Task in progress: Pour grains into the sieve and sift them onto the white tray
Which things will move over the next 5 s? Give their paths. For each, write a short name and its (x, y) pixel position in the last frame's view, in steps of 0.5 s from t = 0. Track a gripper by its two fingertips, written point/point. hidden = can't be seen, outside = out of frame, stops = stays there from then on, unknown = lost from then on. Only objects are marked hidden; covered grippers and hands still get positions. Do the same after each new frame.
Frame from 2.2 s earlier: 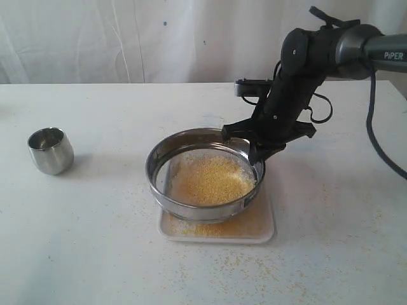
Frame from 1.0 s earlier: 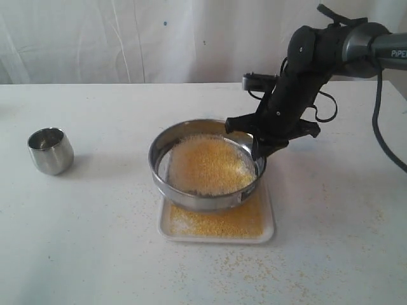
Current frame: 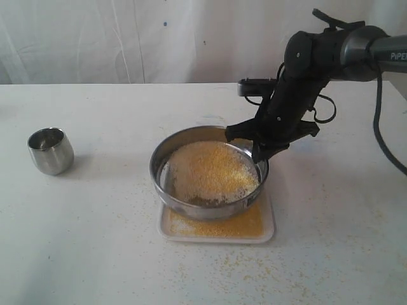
round metal sieve: (209, 173) (212, 168) (211, 165) (209, 169) (208, 153) (207, 141) (208, 143) (209, 152) (211, 175) (212, 173) (205, 176)
robot's right gripper: (257, 161)/(260, 161) (259, 160)/(261, 160) (259, 156)/(261, 156) (258, 161)/(260, 161) (256, 161)/(258, 161) (258, 152)/(260, 152) (256, 144)/(259, 145) (262, 159)/(264, 160) (259, 149)/(262, 149) (260, 158)/(262, 158) (253, 160)/(255, 160)

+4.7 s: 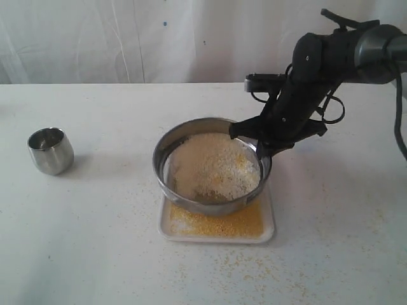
round metal sieve: (212, 166) (204, 176) (204, 184) (206, 193) (208, 197) (214, 177) (213, 156) (211, 135) (209, 153) (212, 161) (209, 159)
robot's right gripper: (260, 156)/(262, 156) (254, 176)/(256, 176) (255, 172)/(257, 172) (254, 177)/(256, 177) (259, 185)/(261, 185) (263, 173)/(265, 173) (261, 160)/(263, 160) (259, 132)/(262, 133) (261, 152)/(264, 152) (259, 146)/(262, 147) (261, 163)/(263, 164)

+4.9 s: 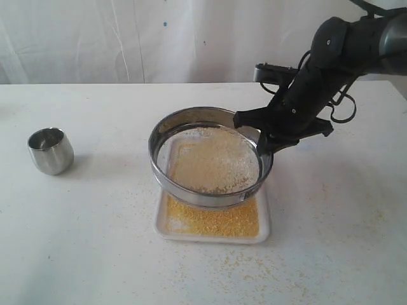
round metal sieve: (211, 157) (203, 165) (212, 175) (222, 184) (217, 156) (205, 157) (196, 133) (211, 144) (217, 145) (212, 139) (203, 149)
robot's right gripper: (260, 154)/(262, 154) (255, 156)/(257, 156) (252, 146)/(255, 146) (274, 170)/(276, 170) (267, 159)/(269, 159) (252, 140)/(254, 140) (243, 111)/(246, 110) (247, 100)/(249, 99) (276, 119)/(278, 119) (257, 148)/(260, 148) (250, 155)/(252, 155)

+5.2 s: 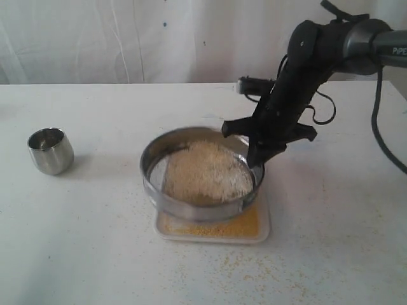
round metal sieve: (202, 174) (200, 178) (201, 176) (205, 173) (204, 177) (208, 167) (201, 144) (210, 157) (212, 172) (209, 172) (209, 172)
robot's right gripper: (250, 166)/(252, 166) (248, 156)/(250, 155) (246, 153)/(248, 152) (253, 152)/(255, 151) (255, 171)/(258, 171) (256, 152)/(258, 152) (249, 137)/(251, 136) (261, 149)/(263, 149) (254, 166)/(267, 166) (314, 168)/(330, 163) (376, 119)/(376, 119)

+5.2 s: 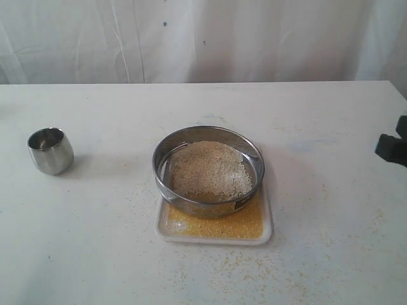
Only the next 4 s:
robot's right gripper: (403, 122)/(403, 122) outside outside outside outside stops

